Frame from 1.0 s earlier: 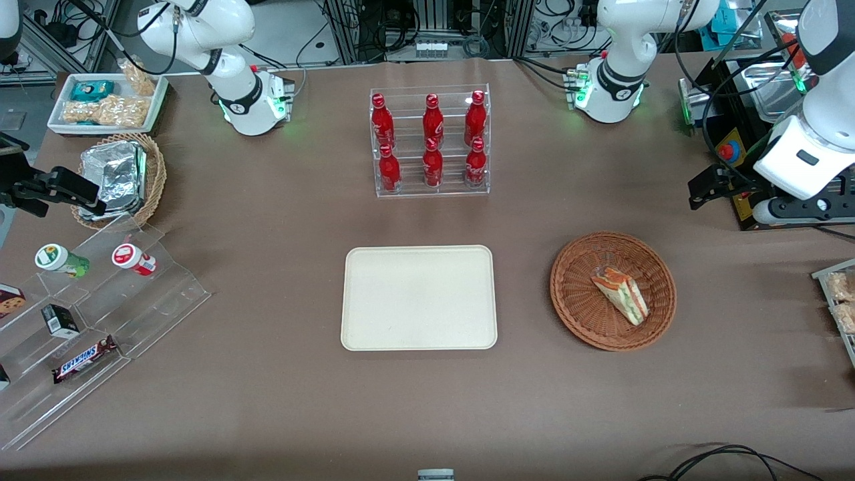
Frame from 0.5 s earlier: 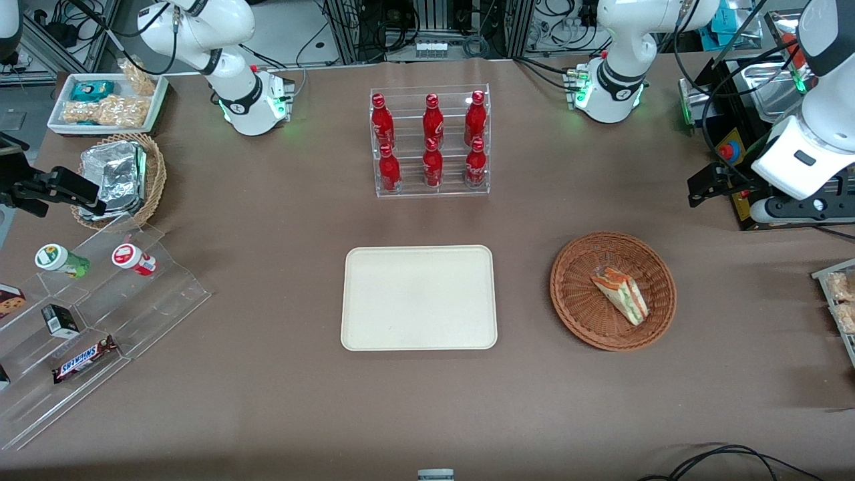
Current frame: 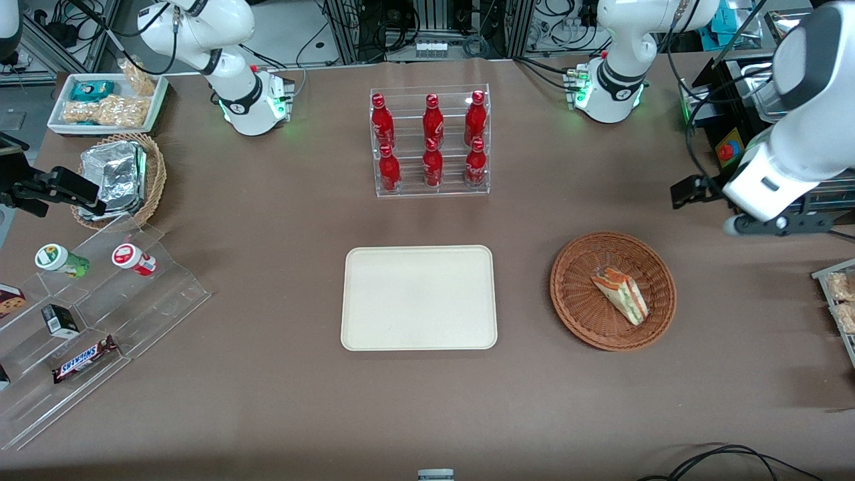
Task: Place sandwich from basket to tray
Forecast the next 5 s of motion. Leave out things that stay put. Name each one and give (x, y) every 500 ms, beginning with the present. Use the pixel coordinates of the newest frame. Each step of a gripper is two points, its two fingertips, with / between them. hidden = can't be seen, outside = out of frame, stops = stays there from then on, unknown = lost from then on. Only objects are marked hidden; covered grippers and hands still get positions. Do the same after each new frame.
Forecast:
triangular sandwich: (621, 295) (621, 295) (621, 295) (621, 295) (625, 290) (590, 281) (515, 296) (456, 306) (426, 297) (415, 296) (414, 298)
gripper: (676, 204)/(726, 203) (631, 257)/(673, 250) (621, 288)/(649, 263) (612, 296)/(633, 268) (619, 290)/(626, 279) (611, 278)/(615, 272) (503, 284)/(509, 280) (440, 287)/(446, 286) (414, 273)/(421, 272) (413, 281)/(421, 280) (401, 270)/(435, 266)

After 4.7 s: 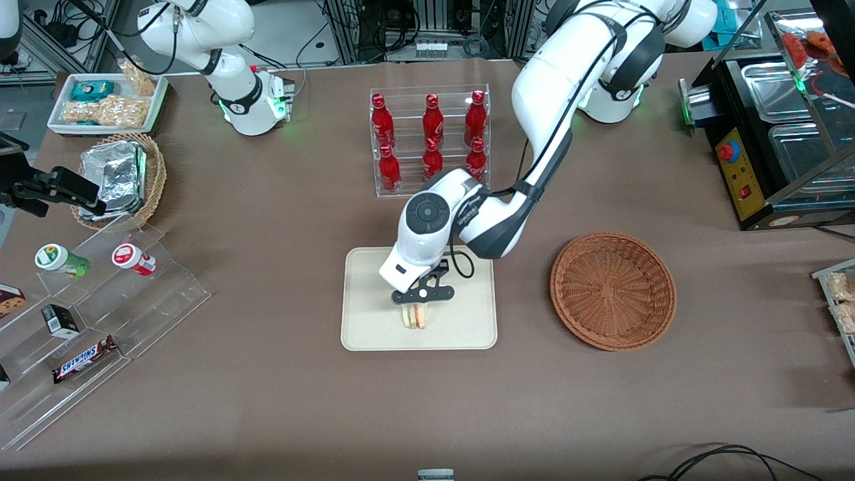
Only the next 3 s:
gripper: (404, 282)/(424, 280) (423, 255)/(467, 250) (509, 267)/(553, 253) (571, 257)/(617, 243) (605, 251)/(650, 234) (652, 234)/(700, 222) (693, 215)/(745, 214)

